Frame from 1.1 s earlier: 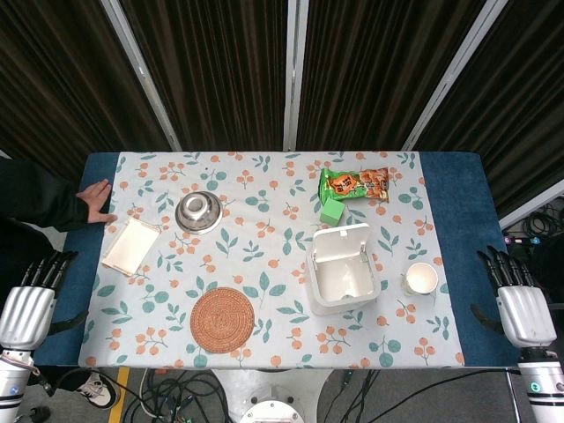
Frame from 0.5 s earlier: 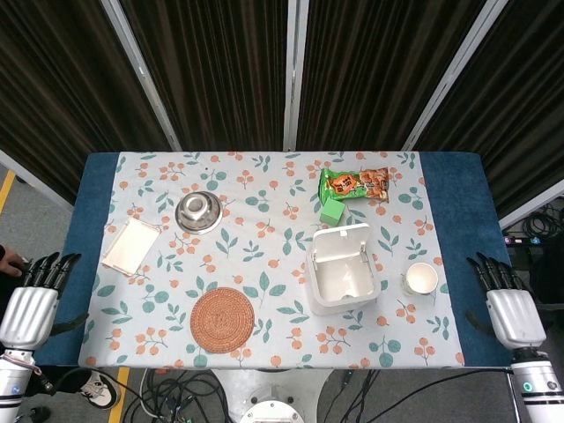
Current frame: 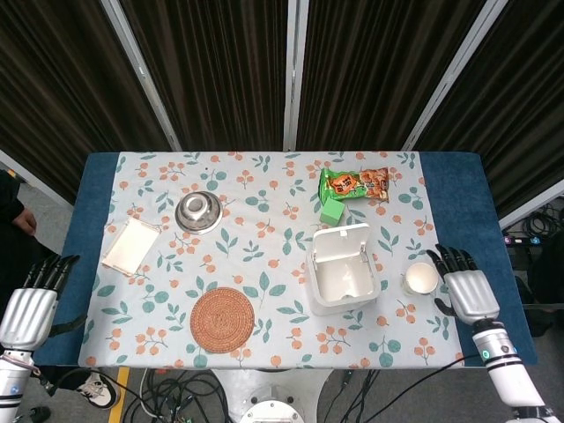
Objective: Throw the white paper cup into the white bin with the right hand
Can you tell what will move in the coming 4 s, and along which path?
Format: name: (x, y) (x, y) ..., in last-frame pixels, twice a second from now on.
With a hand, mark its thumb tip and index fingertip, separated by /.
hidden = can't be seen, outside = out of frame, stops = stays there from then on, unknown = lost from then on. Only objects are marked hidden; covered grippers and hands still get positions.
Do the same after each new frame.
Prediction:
white paper cup: (420, 279) (419, 279) (416, 281) (419, 281) (420, 275) (371, 271) (340, 268) (342, 279) (332, 278)
right robot hand: (435, 300)/(426, 250) (427, 295)/(416, 250) (423, 292)/(416, 264) (427, 289)/(419, 265) (430, 286)/(420, 259) (385, 281)/(371, 255) (359, 283)/(339, 235) (397, 276)/(391, 223) (482, 289)/(489, 236)

